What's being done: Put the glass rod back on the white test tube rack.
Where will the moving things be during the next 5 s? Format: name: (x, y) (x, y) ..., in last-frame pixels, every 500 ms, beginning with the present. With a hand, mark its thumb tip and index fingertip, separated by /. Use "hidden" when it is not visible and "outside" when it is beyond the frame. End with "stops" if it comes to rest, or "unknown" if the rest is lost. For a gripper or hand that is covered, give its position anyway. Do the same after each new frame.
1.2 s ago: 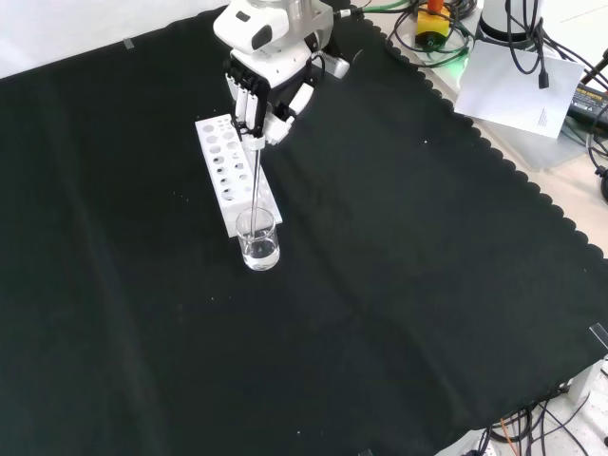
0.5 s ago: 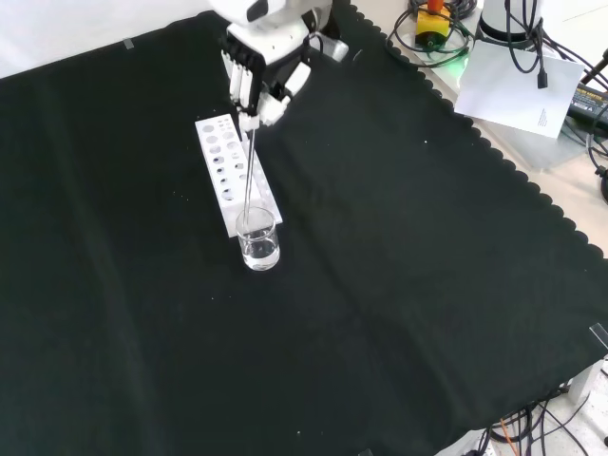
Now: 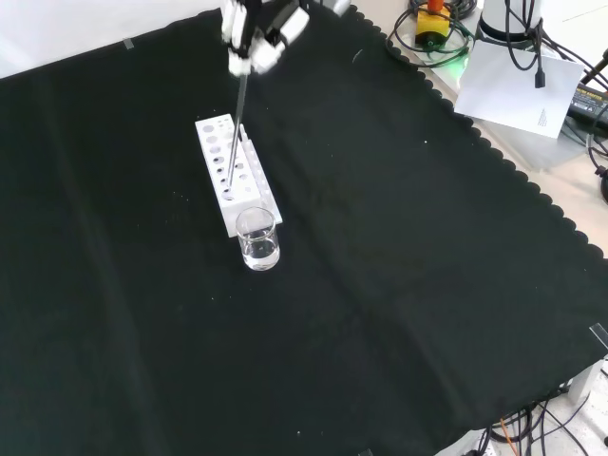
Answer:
clear glass rod: (237, 127) (228, 108) (219, 89) (222, 101) (224, 111) (222, 119) (223, 128) (224, 138) (223, 147) (225, 152) (225, 152)
white five-fingered robot hand: (257, 66)/(239, 70) (245, 51)/(228, 54) (233, 35)/(217, 37) (235, 49)/(219, 51) (236, 61)/(220, 64) (232, 70)/(217, 74) (232, 81)/(217, 85) (231, 92)/(217, 96) (228, 103)/(213, 107) (231, 111)/(217, 116) (233, 112)/(217, 118)

